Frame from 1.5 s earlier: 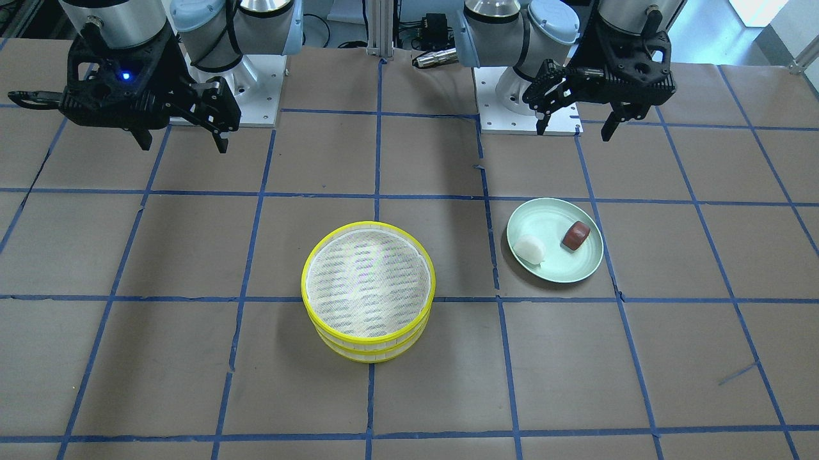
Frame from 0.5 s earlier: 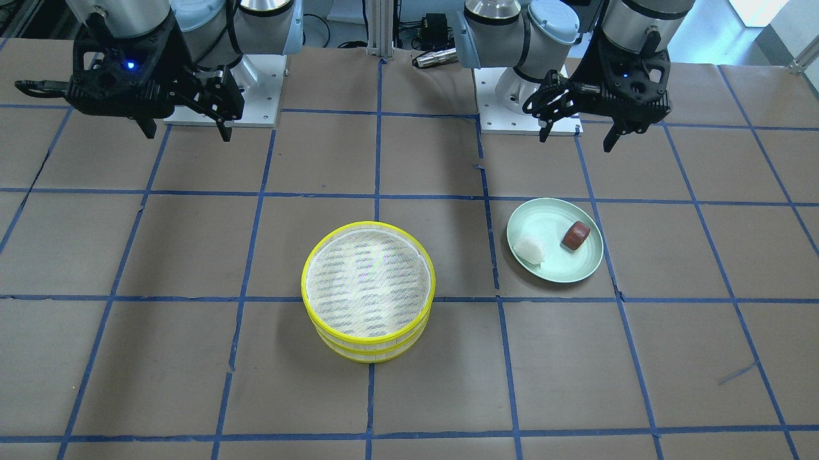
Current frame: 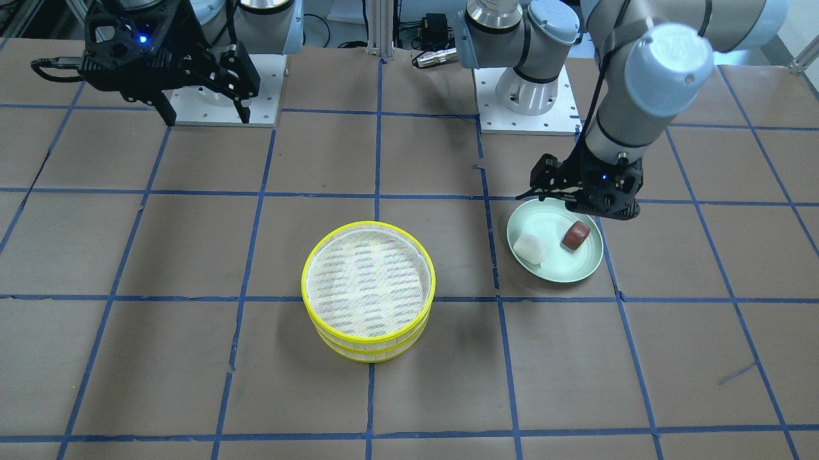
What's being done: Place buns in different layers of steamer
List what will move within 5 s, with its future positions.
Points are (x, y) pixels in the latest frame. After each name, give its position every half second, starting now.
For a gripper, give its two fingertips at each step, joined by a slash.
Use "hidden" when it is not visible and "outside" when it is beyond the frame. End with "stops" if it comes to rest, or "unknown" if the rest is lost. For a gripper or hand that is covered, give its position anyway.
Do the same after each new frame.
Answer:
yellow-rimmed steamer tray: (369, 286) (369, 286) (369, 286) (369, 286) (368, 286) (366, 285) (365, 283) (349, 283) (294, 288) (268, 289) (287, 288)
white bun: (530, 250) (530, 250) (530, 250) (530, 250) (530, 252) (532, 257) (534, 262) (522, 268) (473, 276) (437, 283) (424, 288)
robot's left gripper: (595, 202)/(543, 194) (577, 239)/(530, 232) (560, 246)/(518, 239) (546, 243)/(523, 241) (540, 251)/(537, 251) (559, 258)/(557, 258) (549, 257)/(547, 257) (527, 258)/(525, 258) (472, 261)/(470, 261) (417, 276)/(413, 277) (446, 276)/(406, 278)
robot's right gripper: (243, 122)/(176, 124) (261, 177)/(197, 180) (308, 241)/(250, 241) (334, 273)/(281, 269) (331, 287)/(281, 282) (319, 285)/(295, 283) (308, 284)/(303, 283) (286, 274)/(281, 274) (212, 287)/(207, 287) (197, 288)/(192, 288) (197, 286)/(192, 286)

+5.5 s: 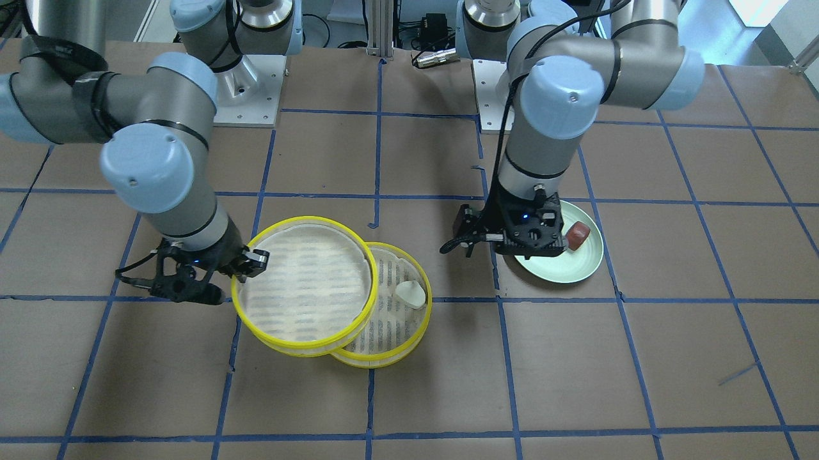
yellow-rimmed steamer tray: (306, 286) (355, 277) (371, 278) (368, 284) stops
brown bun: (576, 234) (576, 234) (576, 234) (576, 234) (576, 234) (576, 234) (576, 234) hidden hidden hidden (558, 258)
robot's left gripper: (519, 255)/(467, 253) (570, 184)/(513, 181) (574, 175)/(518, 169) (585, 205)/(535, 200) (591, 213)/(544, 208) (592, 229)/(549, 225) (597, 245)/(556, 242) (602, 237)/(564, 235) (594, 236)/(560, 234) (574, 240)/(567, 240) (561, 249)/(557, 249)
robot's right gripper: (240, 275)/(235, 275) (304, 260)/(299, 259) (313, 266)/(308, 265) (306, 271)/(301, 270) (305, 271)/(300, 270) (305, 271)/(301, 269) (306, 273)/(301, 272) (308, 271)/(298, 268) (319, 274)/(279, 263) (274, 232)/(218, 225) (241, 152)/(178, 149)

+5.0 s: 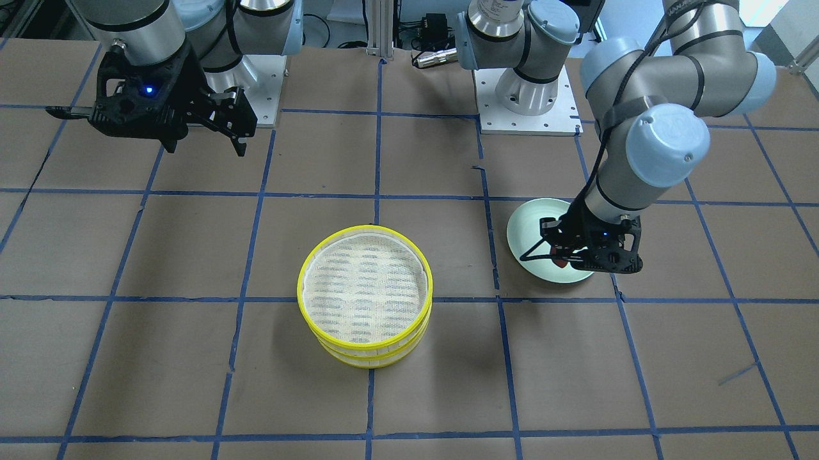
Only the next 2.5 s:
brown bun: (562, 258) (469, 252) (420, 268) (374, 286) (328, 303) (329, 314)
robot's left gripper: (564, 249)/(559, 249) (472, 243)/(467, 243) (407, 261)/(402, 261) (421, 261)/(384, 261) (450, 260)/(398, 258) (531, 213)/(473, 211)
robot's right gripper: (241, 153)/(178, 150) (248, 156)/(186, 154) (249, 163)/(188, 161) stops

